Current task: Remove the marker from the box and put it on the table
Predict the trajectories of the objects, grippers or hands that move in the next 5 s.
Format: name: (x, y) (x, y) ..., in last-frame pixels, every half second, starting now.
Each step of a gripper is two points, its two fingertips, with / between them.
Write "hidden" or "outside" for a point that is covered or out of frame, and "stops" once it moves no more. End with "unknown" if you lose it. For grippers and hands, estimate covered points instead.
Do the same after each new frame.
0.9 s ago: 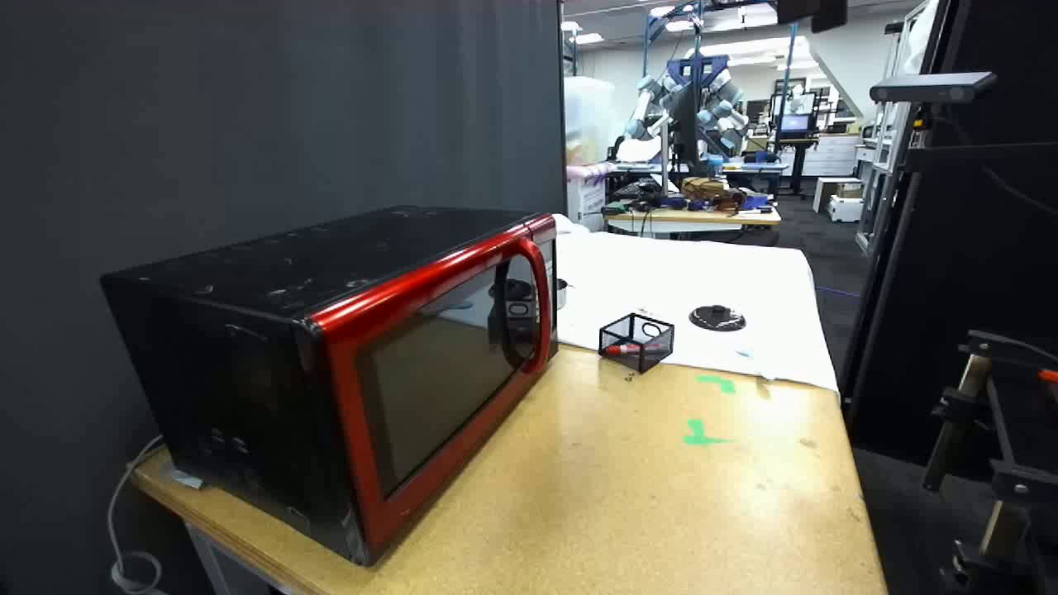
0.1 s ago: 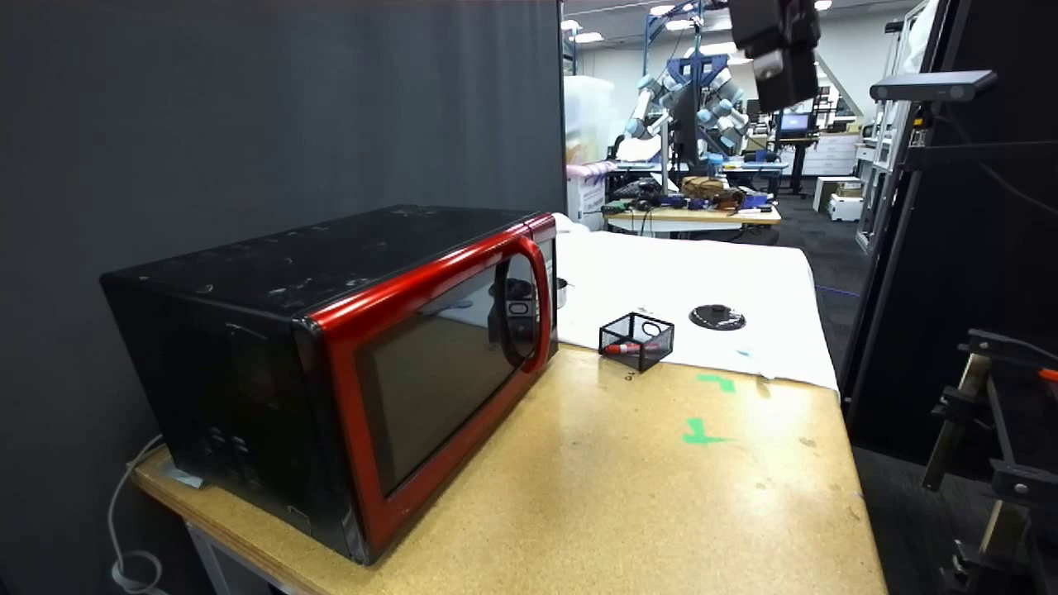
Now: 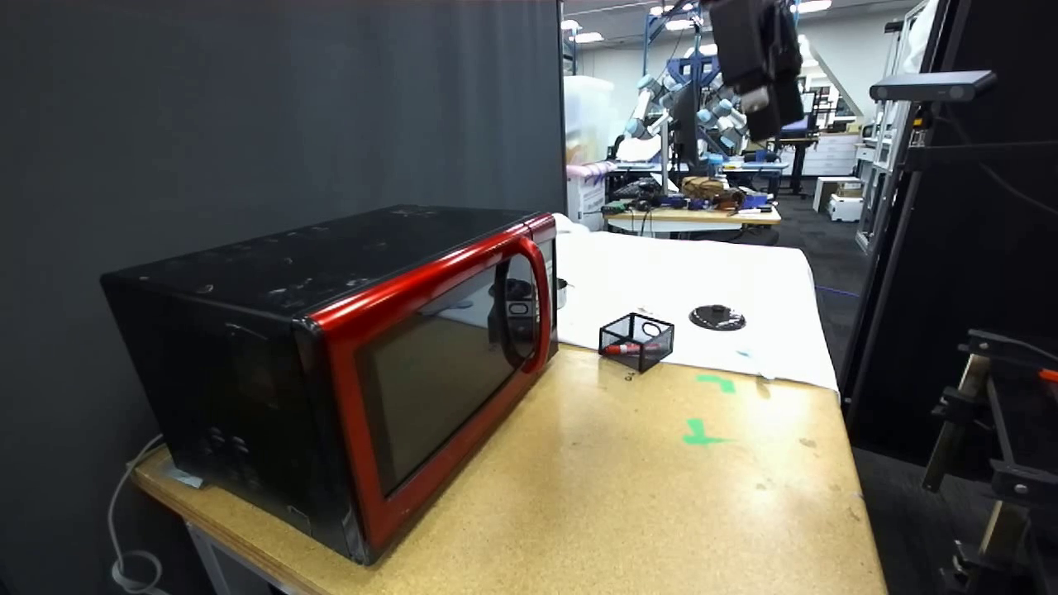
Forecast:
gripper: (787, 122)/(766, 134) (710, 181)/(703, 191) (695, 211)/(703, 219) (701, 219)/(709, 225) (675, 237)/(690, 243) (653, 261)/(664, 269) (639, 270)/(653, 284) (639, 278)/(654, 293) (635, 306)/(643, 319) (632, 324)/(634, 327) (636, 343)/(639, 348)

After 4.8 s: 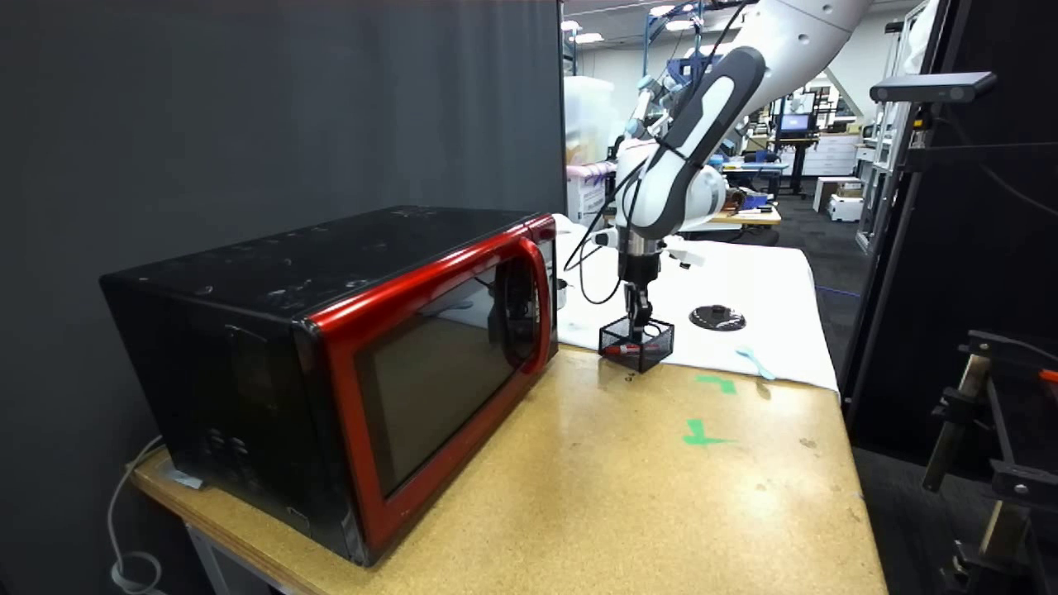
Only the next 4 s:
red and white marker: (632, 349) (632, 349) (628, 344) (622, 323) (627, 316) (655, 354) (679, 387) stops
gripper: (633, 337)/(635, 341) (638, 348)/(641, 354) (634, 348)/(636, 352) (619, 317)/(621, 321) (636, 312)/(639, 316) (677, 356)/(682, 361) (678, 385)/(684, 391) (671, 366)/(692, 387) (660, 341)/(687, 368)

